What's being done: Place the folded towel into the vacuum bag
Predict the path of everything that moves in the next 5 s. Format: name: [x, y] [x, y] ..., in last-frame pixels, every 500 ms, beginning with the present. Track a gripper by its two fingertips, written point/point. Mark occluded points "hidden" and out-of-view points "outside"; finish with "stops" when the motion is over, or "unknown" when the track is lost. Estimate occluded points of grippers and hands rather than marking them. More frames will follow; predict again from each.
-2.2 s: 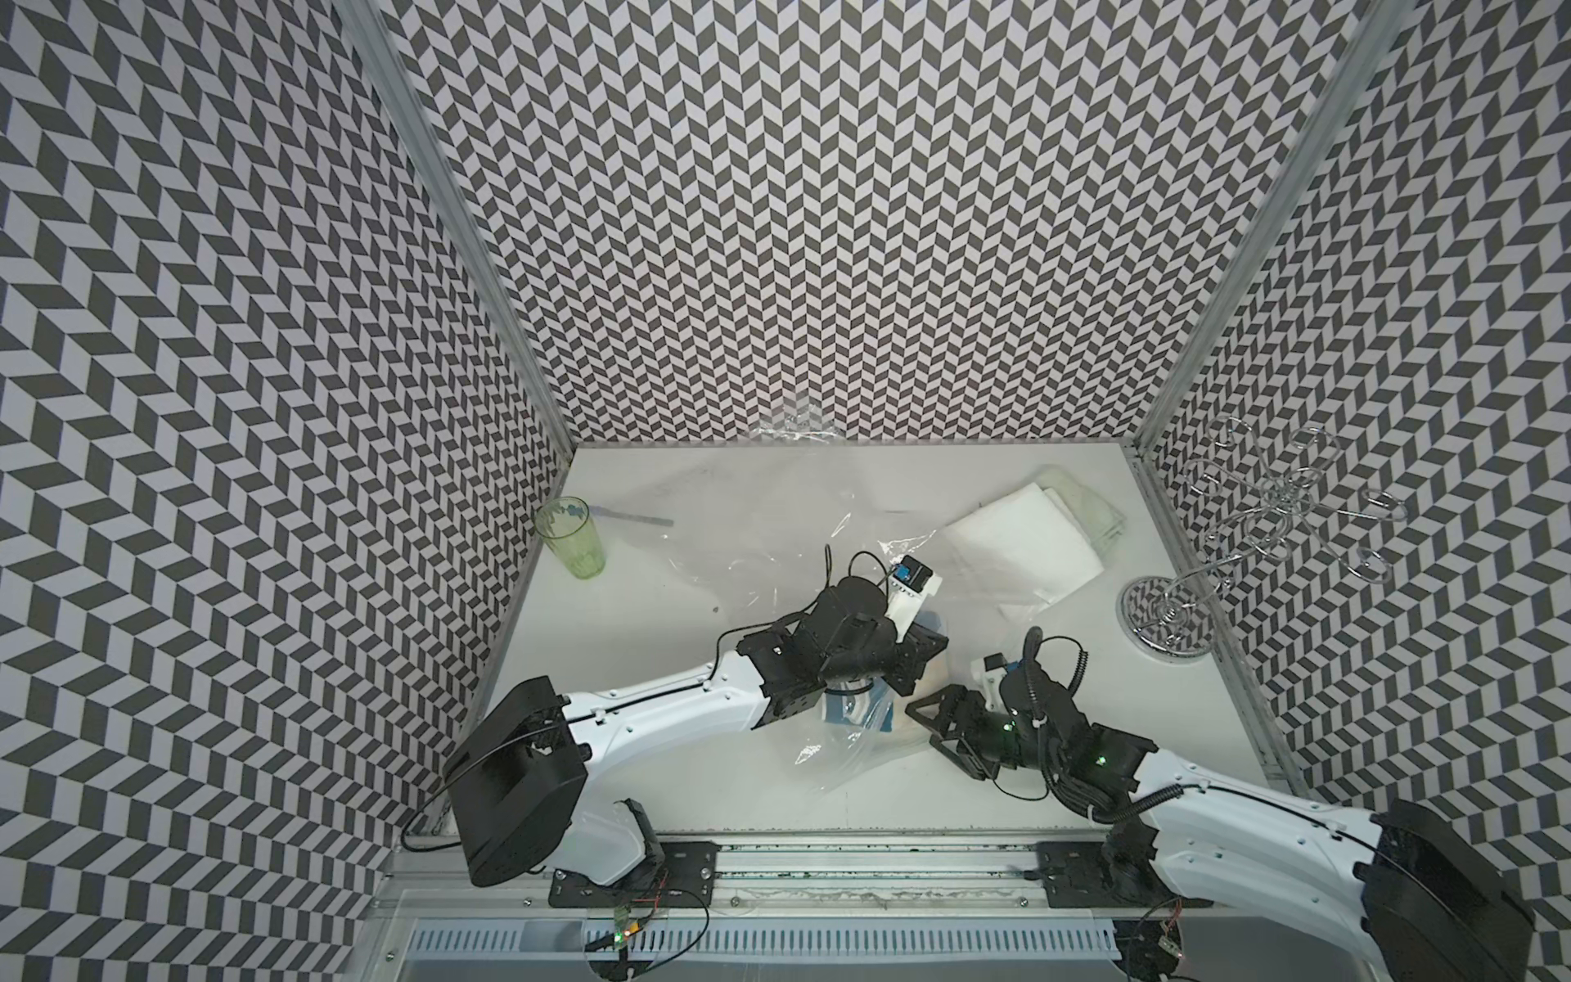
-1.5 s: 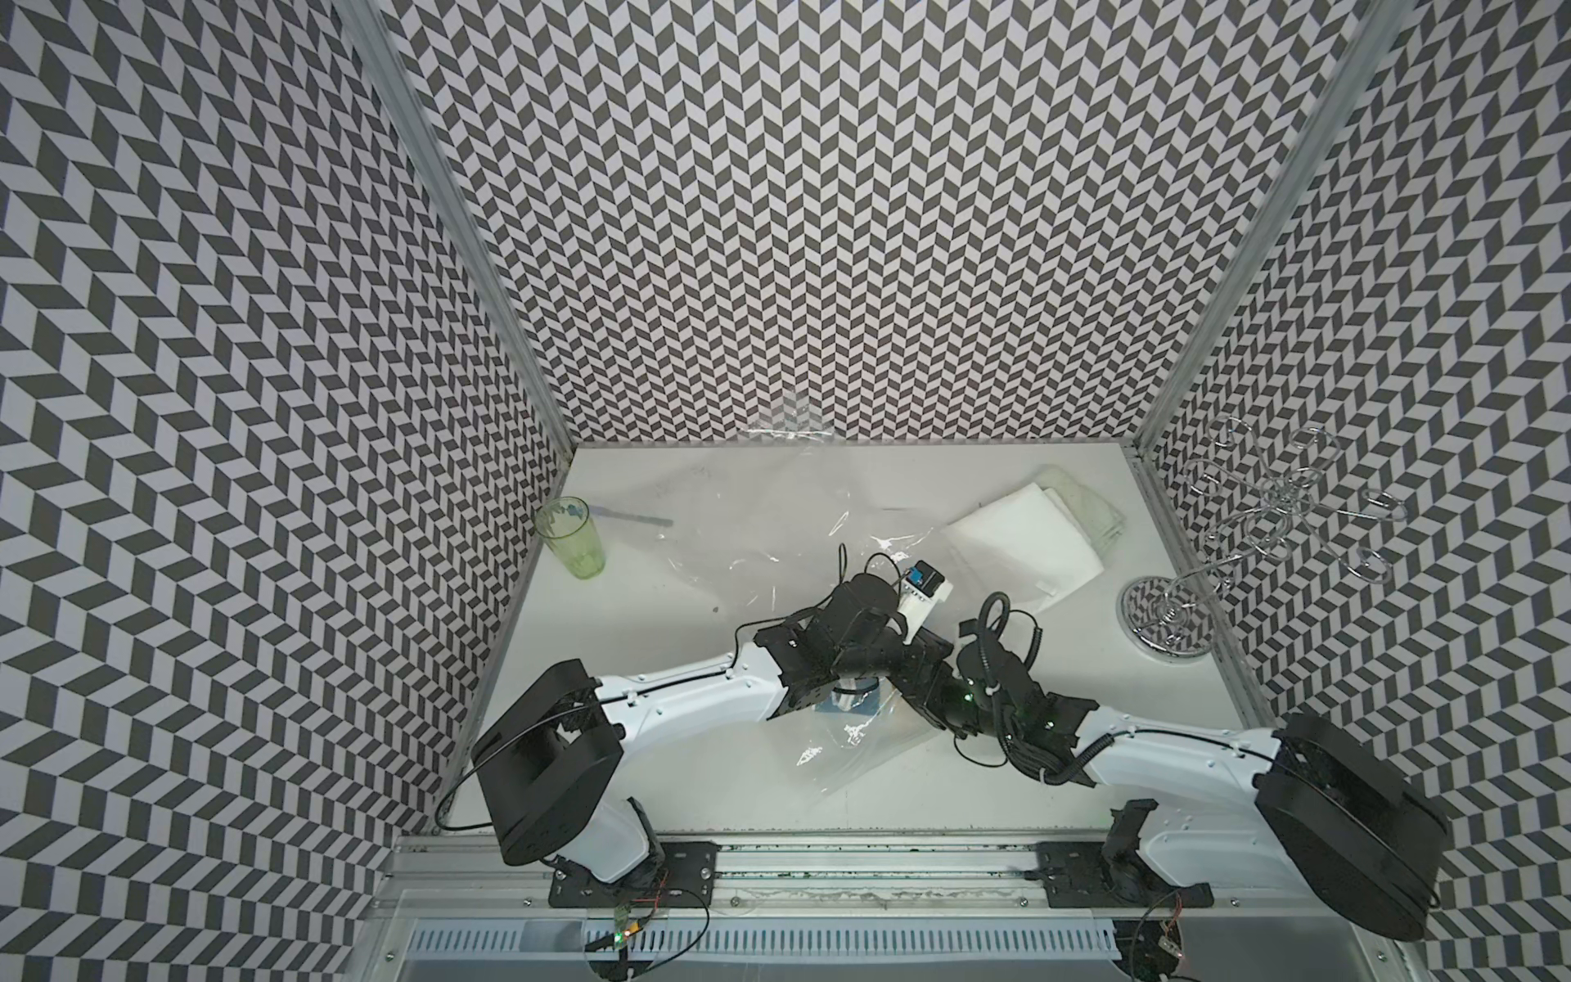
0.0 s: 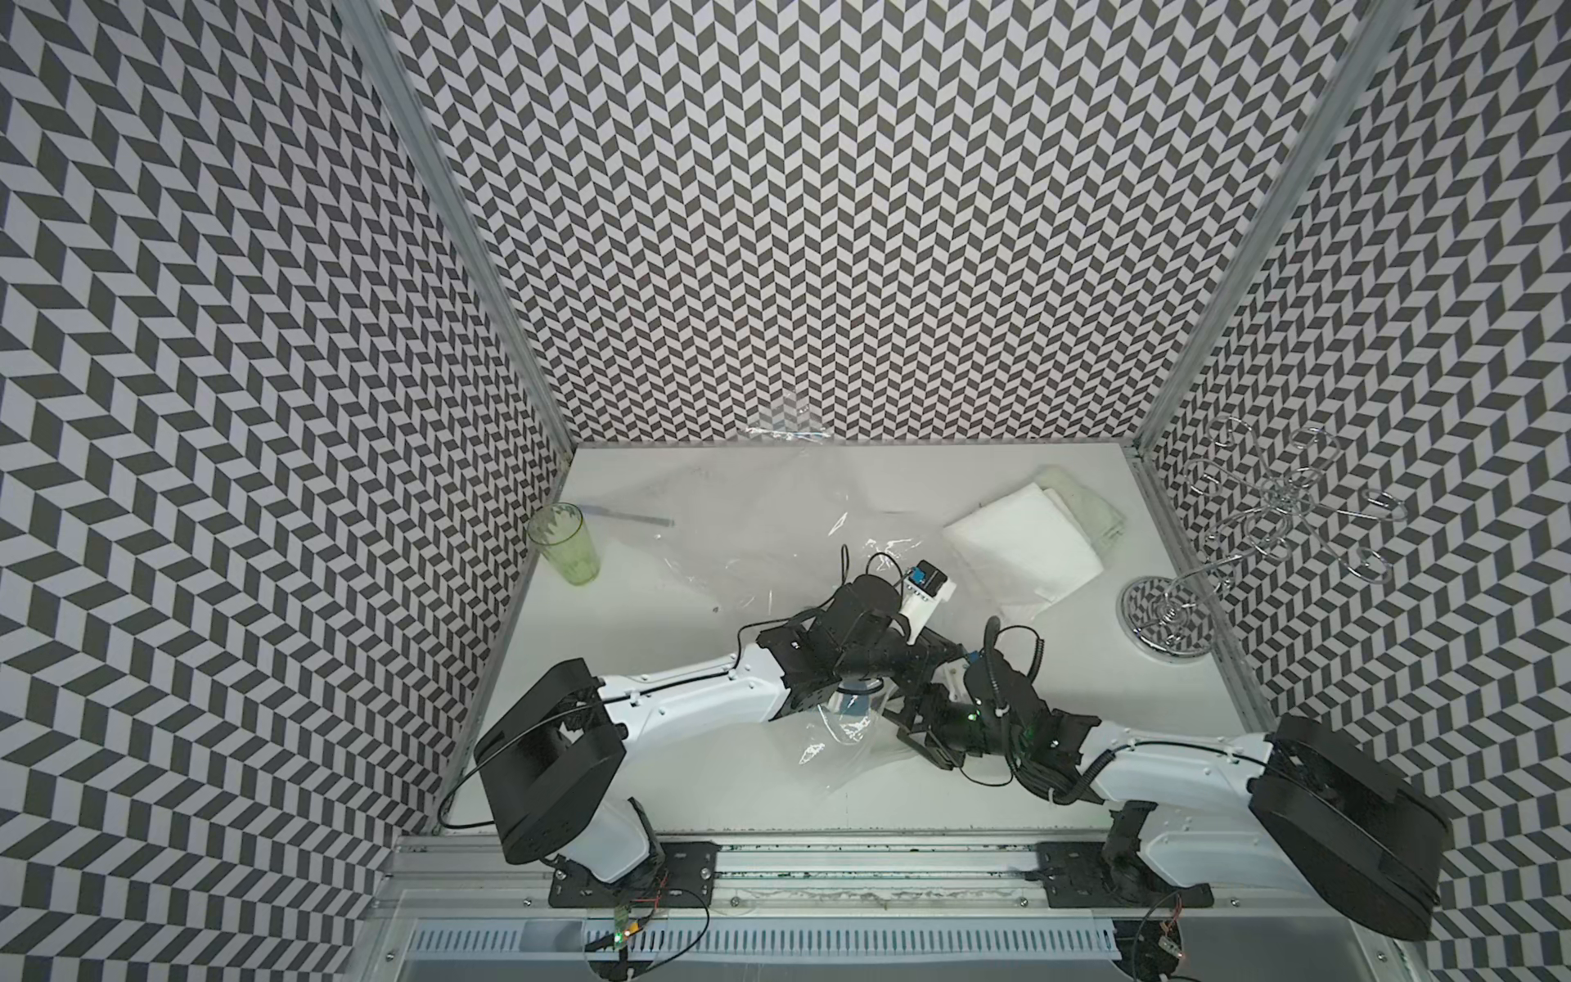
clear plastic vacuum bag: [815, 584] [812, 581] [792, 570] [771, 560] [776, 560] [782, 560] [827, 560] [810, 565] [803, 565] [795, 565] [790, 565]
blue and beige patterned cloth: [862, 665] [853, 659] [827, 650] [810, 647] [814, 645] [819, 644] [852, 651] [832, 646] [830, 646] [821, 645] [814, 639]
robot's left gripper: [956, 650]/[957, 651] [954, 648]/[955, 648] [948, 628]/[949, 629] [928, 607]/[935, 612] [760, 579]/[813, 572] [678, 605]/[723, 574] [764, 542]/[805, 528] [736, 552]/[788, 547] [799, 602]/[854, 620] [855, 670]/[901, 710] [838, 671]/[845, 677]
robot's right gripper: [872, 705]/[897, 734] [870, 670]/[880, 686] [829, 679]/[832, 680] [819, 667]/[821, 668] [851, 666]/[854, 668] [858, 673]/[860, 675] [876, 694]/[878, 695] [867, 678]/[870, 680] stops

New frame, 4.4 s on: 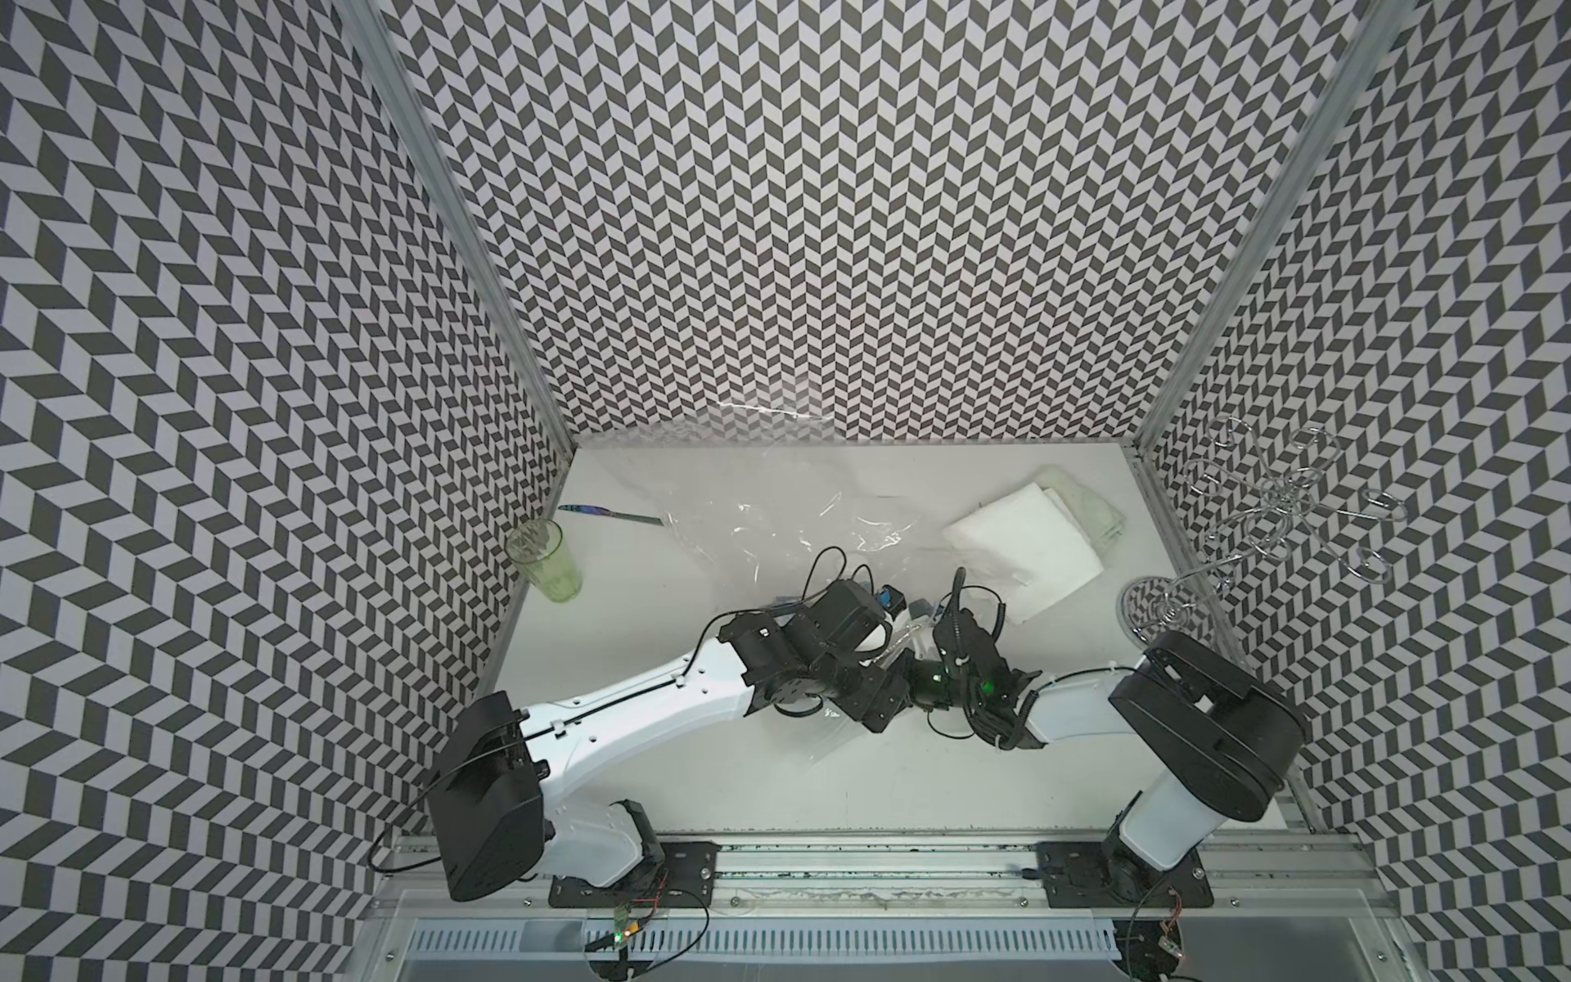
clear plastic vacuum bag: [795, 565] [793, 565] [780, 565] [766, 565] [764, 565] [769, 565] [775, 565] [774, 566] [783, 563] [795, 560] [852, 579]
blue and beige patterned cloth: [822, 646] [817, 641] [799, 634] [781, 626] [777, 625] [784, 626] [791, 628] [792, 624] [807, 621] [817, 616] [798, 638]
robot's left gripper: [857, 665]/[906, 703] [845, 671]/[864, 691] [842, 623]/[843, 624] [863, 649]/[864, 650] [880, 660]/[880, 660] [895, 668]/[896, 669] [904, 672]/[905, 673] [842, 619]/[888, 641] [647, 623]/[698, 589] [672, 563]/[709, 535] [725, 552]/[766, 536]
robot's right gripper: [856, 675]/[859, 676] [853, 675]/[856, 676] [858, 671]/[861, 672] [808, 643]/[811, 644] [824, 638]/[849, 650] [830, 674]/[855, 703] [809, 647]/[815, 654] [820, 654]/[824, 657] [831, 647]/[834, 651] [839, 654]/[842, 657] [820, 678]/[822, 679]

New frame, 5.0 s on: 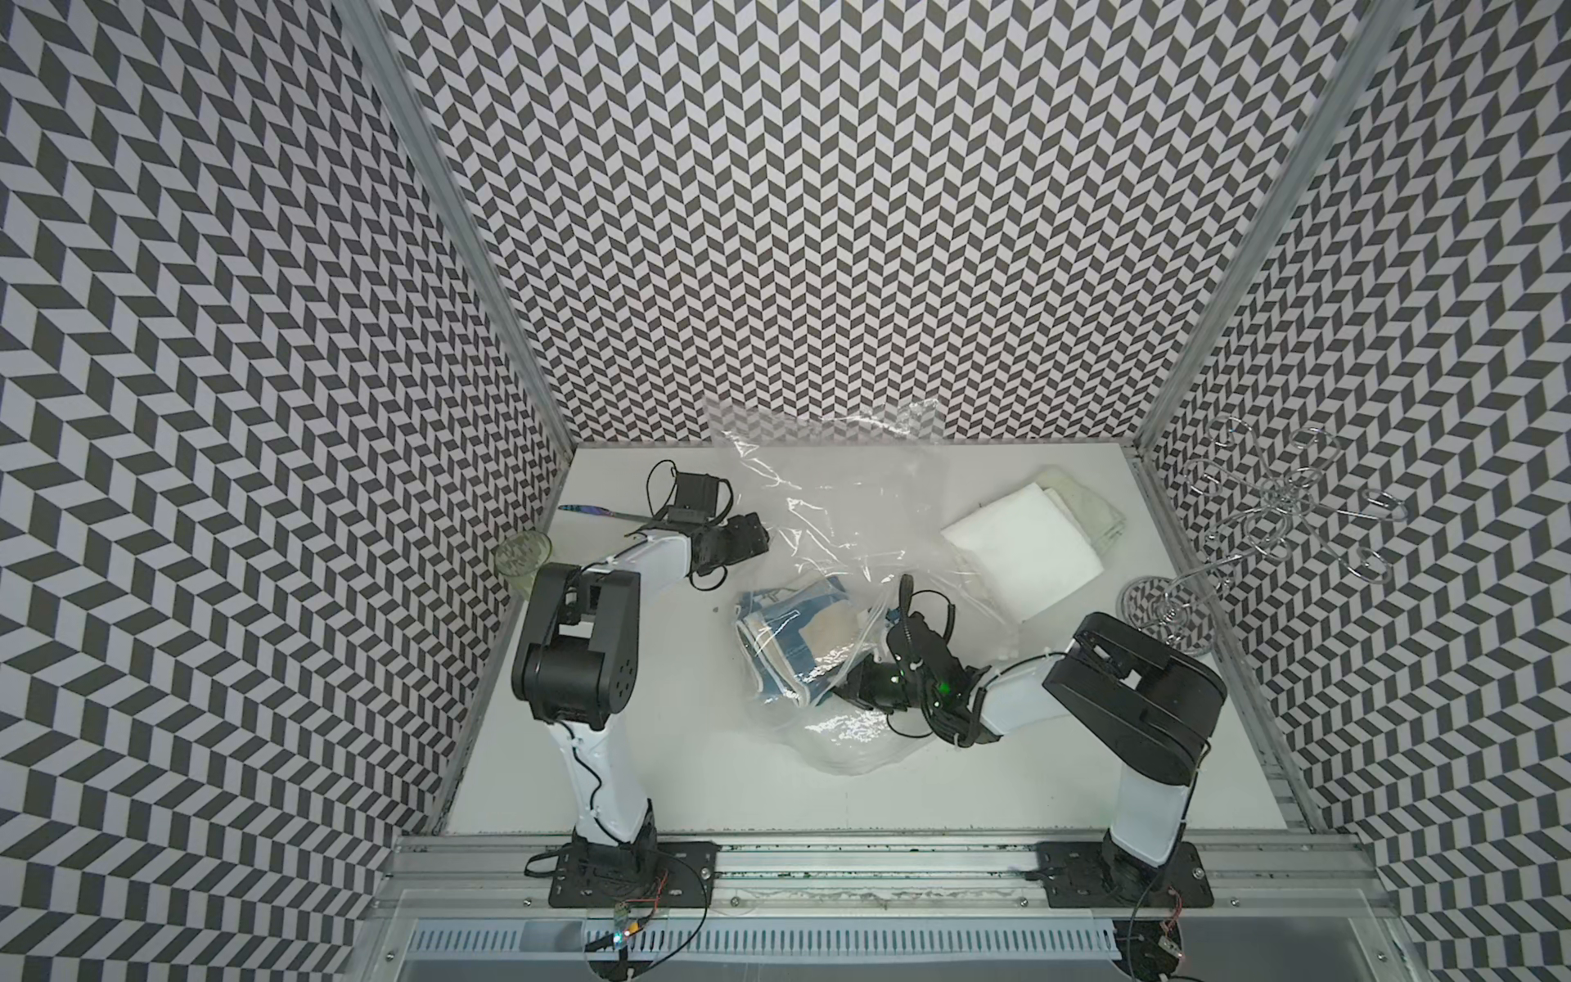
clear plastic vacuum bag: [852, 579] [852, 579] [849, 579] [827, 575] [801, 572] [780, 571] stops
blue and beige patterned cloth: [798, 638] [805, 633] [803, 633] [786, 617] [773, 599] [751, 588] [739, 582] [740, 585] [744, 596] [744, 581] [744, 570]
robot's left gripper: [725, 552]/[766, 536] [763, 543]/[817, 551] [834, 641]/[866, 670] [860, 658]/[860, 659] [857, 658]/[857, 659] [862, 663]/[863, 664] [859, 657]/[861, 659] [837, 614]/[866, 635] [784, 586]/[812, 585] [751, 620]/[777, 611] [730, 576]/[755, 566]
robot's right gripper: [820, 678]/[822, 679] [824, 666]/[826, 667] [825, 662]/[827, 663] [796, 615]/[798, 616] [786, 621]/[788, 623] [773, 629]/[776, 631] [752, 616]/[767, 625] [816, 666]/[843, 681] [925, 652]/[947, 661] [873, 604]/[894, 605] [816, 710]/[833, 706]

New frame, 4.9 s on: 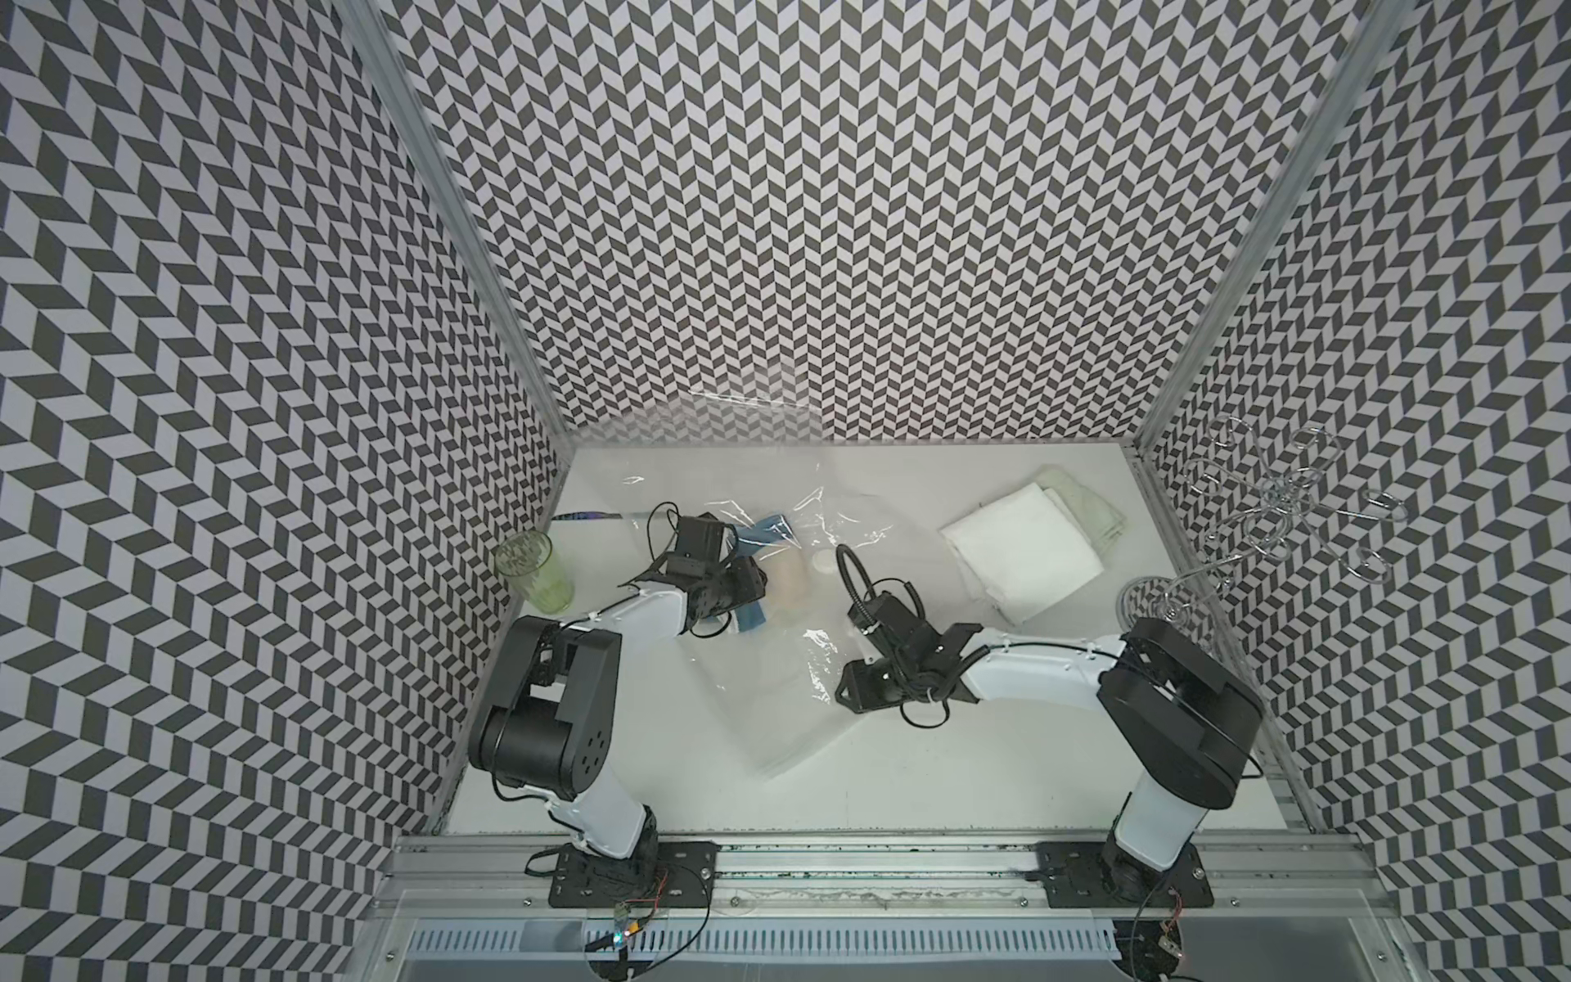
robot's left gripper: [738, 588]/[763, 578] [753, 544]/[782, 536] [876, 592]/[904, 598] stops
robot's right gripper: [837, 697]/[854, 694] [896, 579]/[929, 583] [991, 579]/[1045, 609] [1004, 576]/[1040, 612] [1015, 590]/[1021, 596] [1028, 558]/[1034, 562] [1010, 536]/[1015, 539] [989, 571]/[1003, 583] [986, 569]/[1024, 599] [1010, 564]/[1048, 596] [1032, 557]/[1039, 562]

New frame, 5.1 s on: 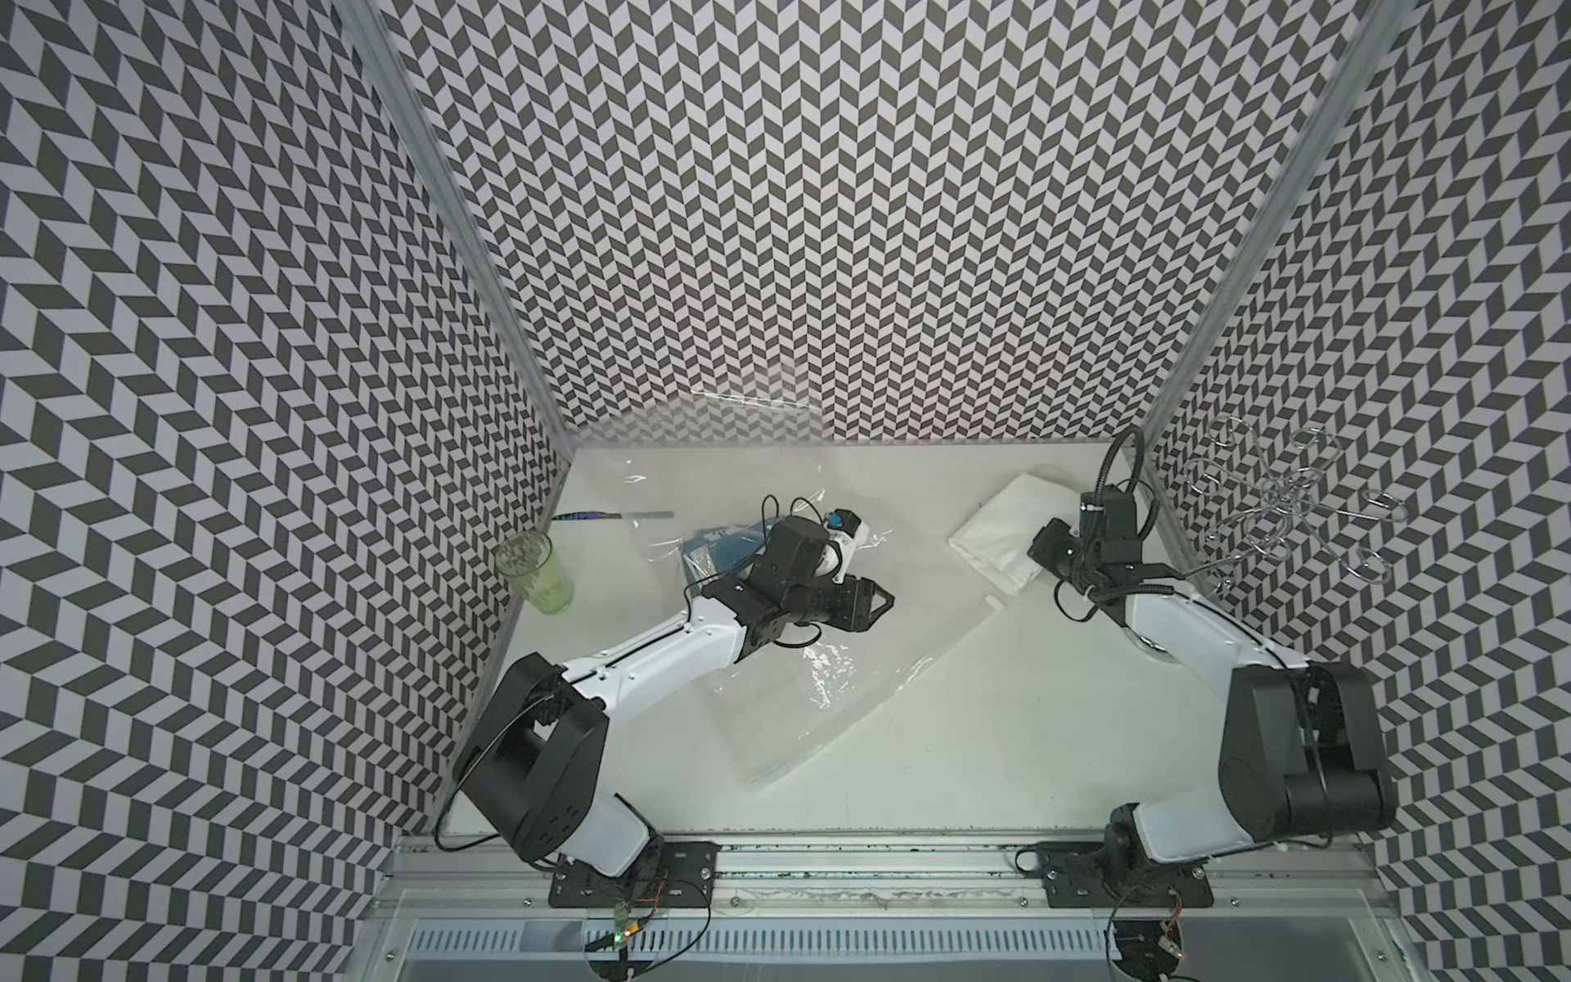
white folded towel: [1024, 533] [928, 481] [877, 641] [874, 631] [876, 619] [878, 625] [881, 636] [870, 645] [859, 654] [866, 652] [875, 655]
robot's left gripper: [867, 594]/[893, 602] [814, 553]/[840, 556] [746, 526]/[773, 523] [777, 650]/[808, 638] [798, 632]/[828, 623] [808, 600]/[839, 593] [822, 611]/[850, 606] [755, 503]/[784, 500] [755, 490]/[785, 487] [760, 545]/[791, 541] [830, 603]/[857, 603]
robot's right gripper: [1036, 538]/[1042, 542] [926, 482]/[932, 482] [883, 663]/[887, 663] [890, 619]/[893, 620] [901, 599]/[906, 603] [912, 597]/[954, 608] [885, 595]/[912, 597] [876, 568]/[880, 566] [869, 634]/[873, 635] [865, 583]/[901, 584] [900, 627]/[943, 628]

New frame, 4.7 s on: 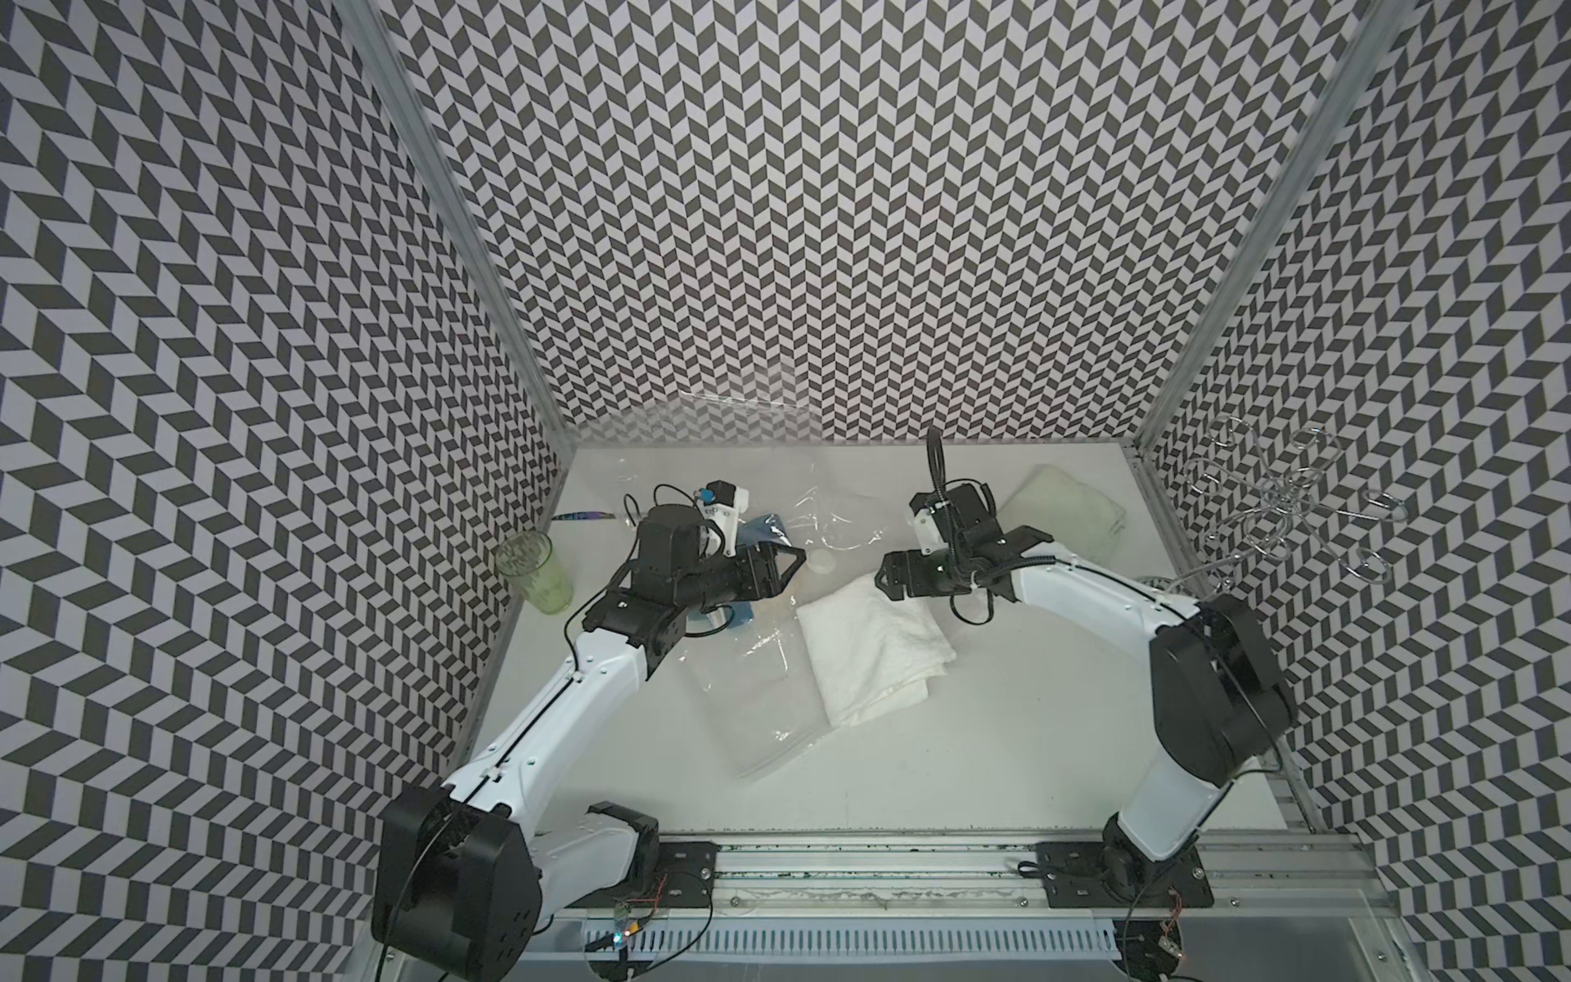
clear plastic vacuum bag: [771, 570] [766, 570] [766, 570] [759, 570] [747, 568] [726, 565] [707, 565] [689, 565] [702, 565] [756, 565] [803, 565]
white folded towel: [874, 648] [876, 660] [891, 636] [883, 631] [870, 626] [847, 621] [824, 628] [800, 635] [824, 622] [899, 620] [967, 612]
blue and beige patterned cloth: [739, 572] [739, 572] [739, 570] [735, 567] [724, 568] [703, 569] [687, 568] [671, 567] [684, 568] [742, 567] [790, 563]
robot's left gripper: [774, 558]/[804, 555] [858, 616]/[875, 616] [873, 635]/[880, 633] [877, 634]/[881, 633] [865, 630]/[870, 628] [819, 635]/[825, 633] [827, 633]/[831, 632] [777, 634]/[781, 632] [763, 595]/[769, 593] [788, 612]/[796, 609] [801, 574]/[826, 575]
robot's right gripper: [879, 580]/[924, 577] [895, 646]/[927, 650] [914, 617]/[920, 617] [896, 610]/[903, 608] [875, 612]/[879, 611] [867, 602]/[874, 601] [817, 622]/[859, 611] [776, 632]/[821, 611] [805, 624]/[825, 615] [919, 617]/[936, 614] [964, 590]/[981, 590]

